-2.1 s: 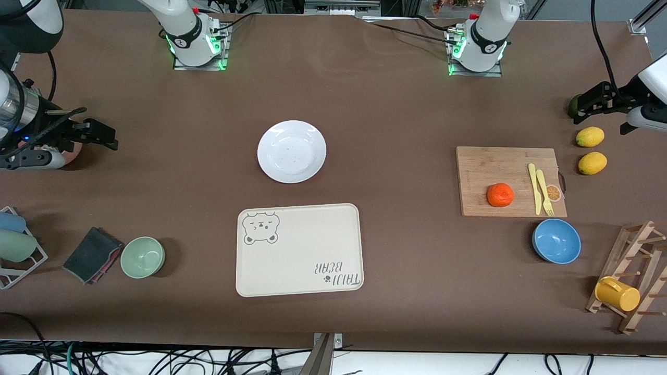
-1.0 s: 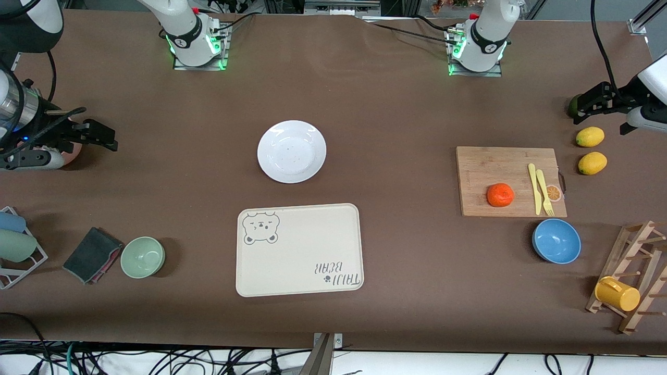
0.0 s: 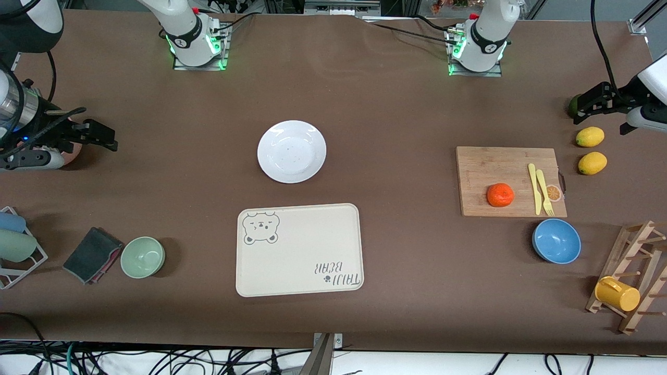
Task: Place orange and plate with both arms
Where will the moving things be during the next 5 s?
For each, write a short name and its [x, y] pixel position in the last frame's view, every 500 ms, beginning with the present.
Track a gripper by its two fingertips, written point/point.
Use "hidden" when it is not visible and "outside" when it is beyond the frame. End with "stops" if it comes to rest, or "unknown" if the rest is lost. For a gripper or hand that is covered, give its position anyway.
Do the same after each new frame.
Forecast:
robot's left gripper: [577, 120]/[620, 130] [577, 120]/[619, 130] [577, 121]/[619, 130] [577, 121]/[619, 130] [540, 139]/[575, 150] [508, 175]/[538, 184] [499, 188]/[528, 196] [490, 186]/[517, 193] [485, 186]/[506, 191] [456, 185]/[477, 189] [345, 159]/[366, 156]

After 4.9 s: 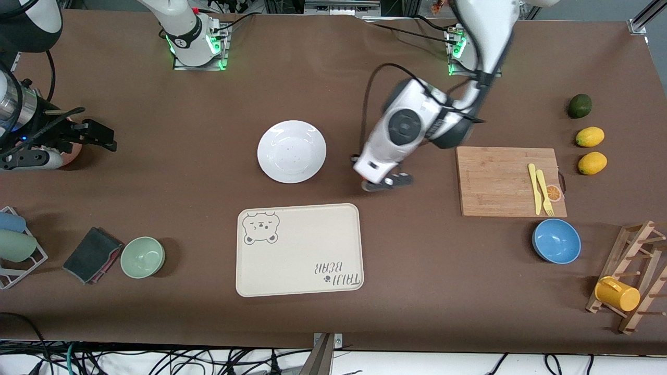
robot's left gripper: [360, 164]/[381, 162] [286, 145]/[304, 141] [279, 147]/[304, 141] [323, 162]/[351, 154] [414, 187]/[445, 185] [483, 199]/[513, 202] [529, 206]/[563, 205] [546, 182]/[582, 181] [571, 125]/[611, 131] [578, 121]/[620, 129] [573, 126]/[616, 136]
robot's right gripper: [73, 149]/[113, 147] [73, 149]/[113, 147] [73, 149]/[113, 147] [73, 149]/[112, 147] [73, 149]/[113, 147] [73, 149]/[113, 147] [71, 149]/[111, 147] [68, 149]/[108, 148] [83, 147]/[121, 146] [113, 149]/[149, 144] [162, 166]/[189, 159]

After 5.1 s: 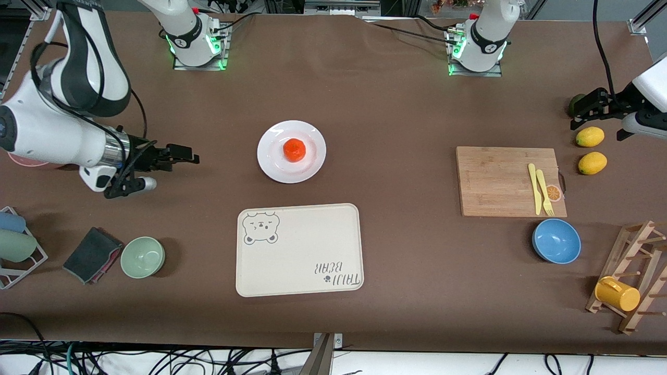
robot's right gripper: [171, 167]/[196, 160] [207, 168]/[224, 160] [230, 162]/[244, 155] [241, 157]/[256, 150] [249, 157]/[262, 149] [255, 156]/[266, 150] [257, 157]/[267, 150] [260, 157]/[266, 152] stops

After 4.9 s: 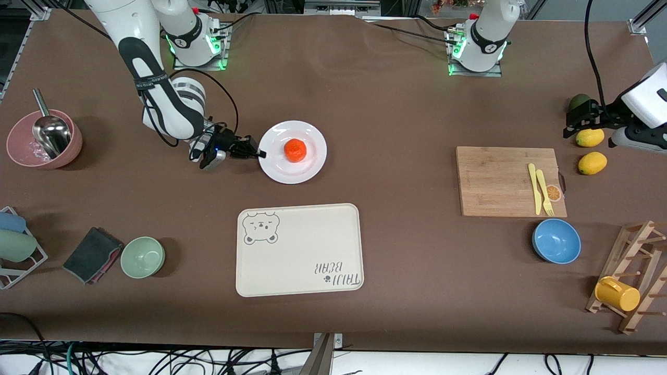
orange: [295, 150] [295, 150] [296, 165] [297, 184] [289, 220] [288, 254] [303, 256] [303, 250] [302, 244] stops
white plate: [293, 152] [293, 152] [293, 166] [293, 185] [284, 220] [283, 255] [298, 256] [298, 250] [297, 245] stops
robot's right gripper: [264, 156]/[265, 155] [264, 156]/[265, 155] [265, 161]/[266, 160] [264, 180]/[265, 179] [251, 216]/[251, 215] [249, 250]/[249, 250] [266, 251]/[267, 251] [267, 243]/[268, 244] [262, 236]/[264, 235] [230, 239]/[243, 235] [148, 211]/[169, 202]

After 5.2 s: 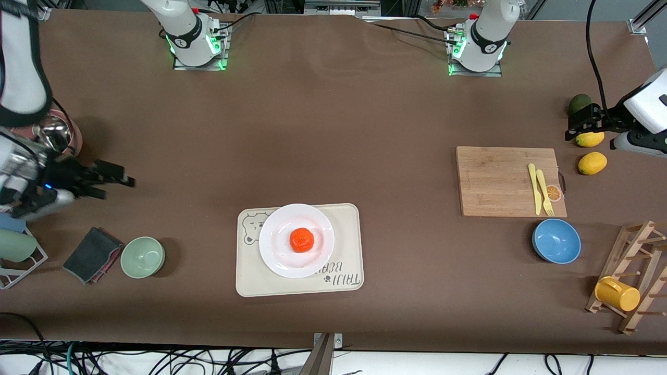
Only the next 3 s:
robot's right gripper: [107, 194]/[133, 183] [48, 146]/[87, 141] [36, 144]/[77, 140] [40, 144]/[81, 140] [33, 143]/[75, 139] [28, 141]/[71, 137] unknown

